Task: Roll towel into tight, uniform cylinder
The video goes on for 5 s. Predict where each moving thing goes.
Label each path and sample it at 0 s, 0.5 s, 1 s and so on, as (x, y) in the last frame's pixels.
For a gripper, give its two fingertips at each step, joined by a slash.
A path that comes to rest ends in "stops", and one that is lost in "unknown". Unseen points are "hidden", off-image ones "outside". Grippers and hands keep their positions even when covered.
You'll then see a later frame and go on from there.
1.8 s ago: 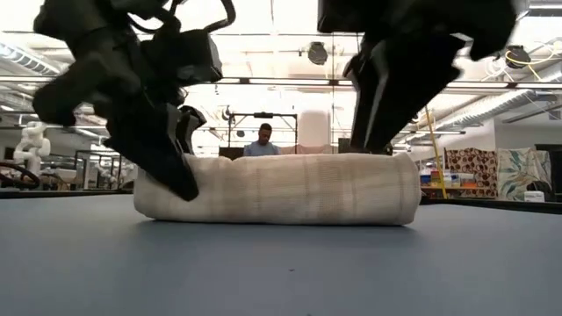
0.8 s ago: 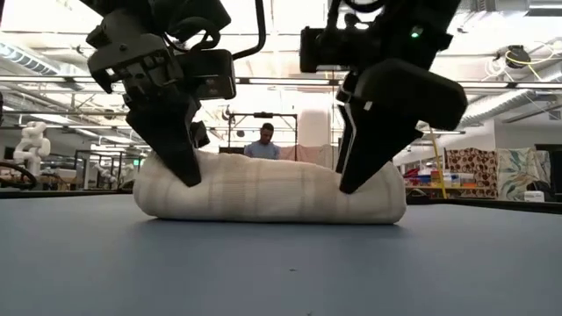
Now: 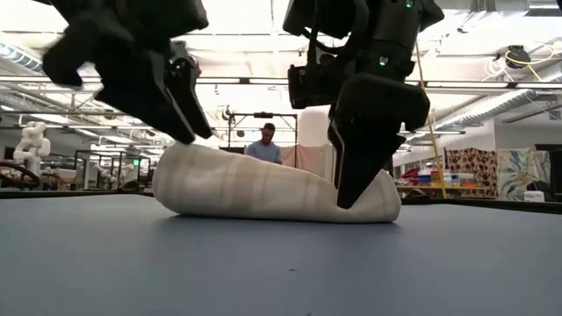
robot's left gripper: (208, 143)/(190, 150) (212, 155)/(195, 169) (211, 163)/(193, 182) (201, 193)/(184, 213) (197, 214)/(175, 225) (197, 215)/(174, 214) (200, 213)/(180, 210) (214, 169)/(202, 172) (178, 153)/(163, 164) (198, 133)/(177, 146) (212, 171)/(200, 188)
robot's right gripper: (337, 206)/(335, 200) (336, 204)/(333, 206) (336, 194)/(333, 206) (332, 190)/(328, 201) (333, 144)/(328, 144) (329, 127)/(332, 117) (331, 191)/(336, 178) (328, 206)/(333, 204) (326, 205)/(329, 206) stops

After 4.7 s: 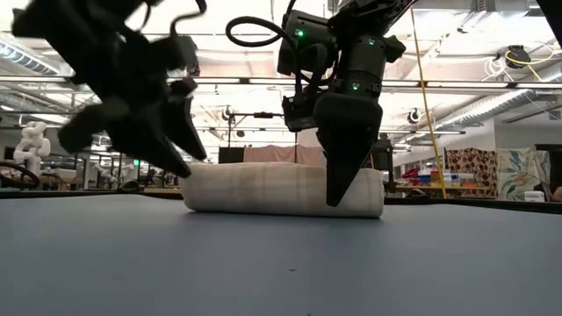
cream striped towel: (282, 189) (282, 190) (288, 189) (311, 183) (320, 192) (320, 194) (305, 194) (291, 193) (281, 190) (270, 187) (281, 190)
robot's left gripper: (203, 157)/(187, 173) (214, 174)/(201, 191) (227, 181)/(210, 197) (244, 173)/(228, 184) (253, 177)/(238, 186) (249, 176)/(232, 190) (253, 177)/(232, 196) (203, 207)/(186, 207) (176, 199)/(170, 193) (180, 200)/(175, 194) (212, 191)/(202, 185)
robot's right gripper: (325, 205)/(328, 207) (325, 205)/(326, 207) (326, 196)/(325, 198) (337, 166)/(336, 166) (361, 189)/(365, 185) (358, 204)/(361, 204) (360, 206)/(359, 205) (367, 184)/(362, 184) (382, 117)/(370, 117) (355, 173)/(356, 156) (358, 214)/(360, 194)

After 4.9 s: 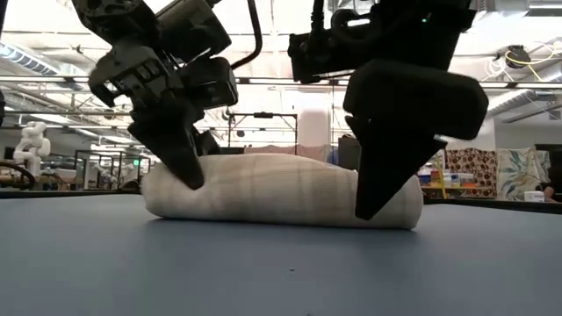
robot's left gripper: (204, 197)/(196, 191) (194, 189)/(185, 185) (195, 196)/(190, 193) (227, 160)/(217, 156) (187, 165)/(153, 169) (198, 138)/(167, 145) (214, 177)/(184, 205) (213, 176)/(207, 180) (199, 196)/(197, 195) (197, 199)/(195, 198) (209, 193)/(202, 190)
robot's right gripper: (357, 214)/(360, 193) (365, 163)/(362, 144) (345, 178)/(353, 161) (346, 224)/(351, 207) (338, 223)/(342, 209) (336, 223)/(341, 211) (340, 225)/(344, 210) (362, 189)/(360, 177) (385, 136)/(378, 122) (355, 191)/(351, 170) (355, 213)/(353, 210)

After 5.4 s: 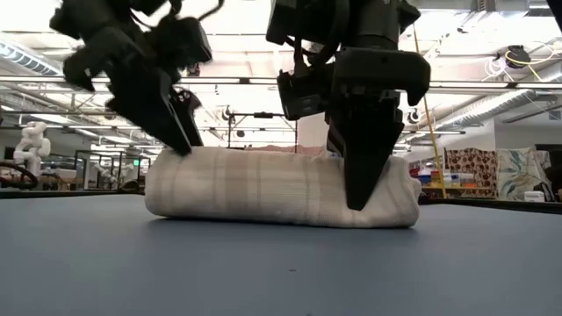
cream striped towel: (281, 188) (262, 186) (251, 183) (251, 182) (249, 183) (248, 183) (256, 184) (260, 184) (260, 186) (264, 188) (265, 187)
robot's left gripper: (204, 162)/(188, 159) (191, 125)/(157, 124) (205, 157)/(180, 173) (213, 161)/(181, 187) (205, 141)/(171, 169) (207, 177)/(187, 199) (208, 208)/(201, 210) (205, 198)/(198, 191) (205, 197)/(198, 190) (230, 192)/(220, 183) (226, 117)/(210, 96)
robot's right gripper: (351, 210)/(349, 211) (331, 199)/(329, 205) (318, 184)/(316, 193) (320, 173)/(317, 186) (316, 172)/(314, 184) (314, 170)/(312, 183) (342, 146)/(337, 165) (333, 117)/(326, 119) (312, 178)/(320, 170) (316, 219)/(328, 213) (314, 222)/(331, 218)

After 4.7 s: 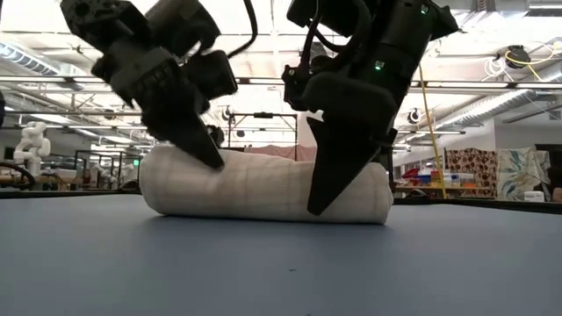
cream striped towel: (265, 187) (265, 187) (262, 187) (261, 187) (264, 188) (264, 189) (262, 189) (256, 188) (250, 188) (248, 187) (222, 183)
robot's left gripper: (233, 184)/(220, 170) (193, 108)/(159, 81) (194, 151)/(165, 148) (209, 136)/(170, 131) (203, 177)/(161, 217) (215, 153)/(183, 190) (214, 188)/(191, 207) (196, 206)/(183, 201) (177, 203)/(167, 191) (196, 205)/(186, 195) (221, 123)/(197, 93)
robot's right gripper: (315, 221)/(330, 216) (313, 222)/(330, 219) (306, 219)/(324, 219) (310, 220)/(325, 219) (308, 219)/(324, 220) (308, 219)/(324, 221) (308, 219)/(324, 221) (322, 180)/(320, 172) (286, 172)/(305, 154) (285, 216)/(304, 205) (273, 226)/(288, 226)

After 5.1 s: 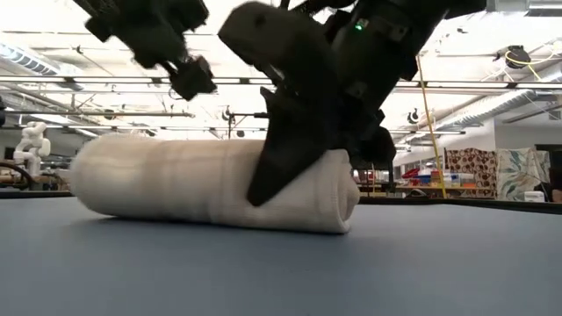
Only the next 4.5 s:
cream striped towel: (214, 183) (189, 181) (187, 181) (188, 181) (196, 179) (196, 181) (197, 196) (194, 197) (186, 199) (186, 192)
robot's left gripper: (216, 97)/(187, 61) (145, 101)/(77, 80) (133, 186)/(61, 206) (102, 204)/(74, 205) (120, 196)/(96, 185) (136, 197)/(102, 179) (157, 141)/(121, 113) (169, 83)/(150, 70) (140, 182)/(137, 182) (171, 14)/(169, 12)
robot's right gripper: (265, 227)/(281, 229) (245, 226)/(264, 233) (239, 224)/(258, 232) (254, 141)/(280, 163) (205, 29)/(242, 61) (171, 95)/(172, 95) (182, 184)/(182, 184) (174, 173)/(174, 173) (165, 156)/(165, 156) (230, 27)/(230, 27)

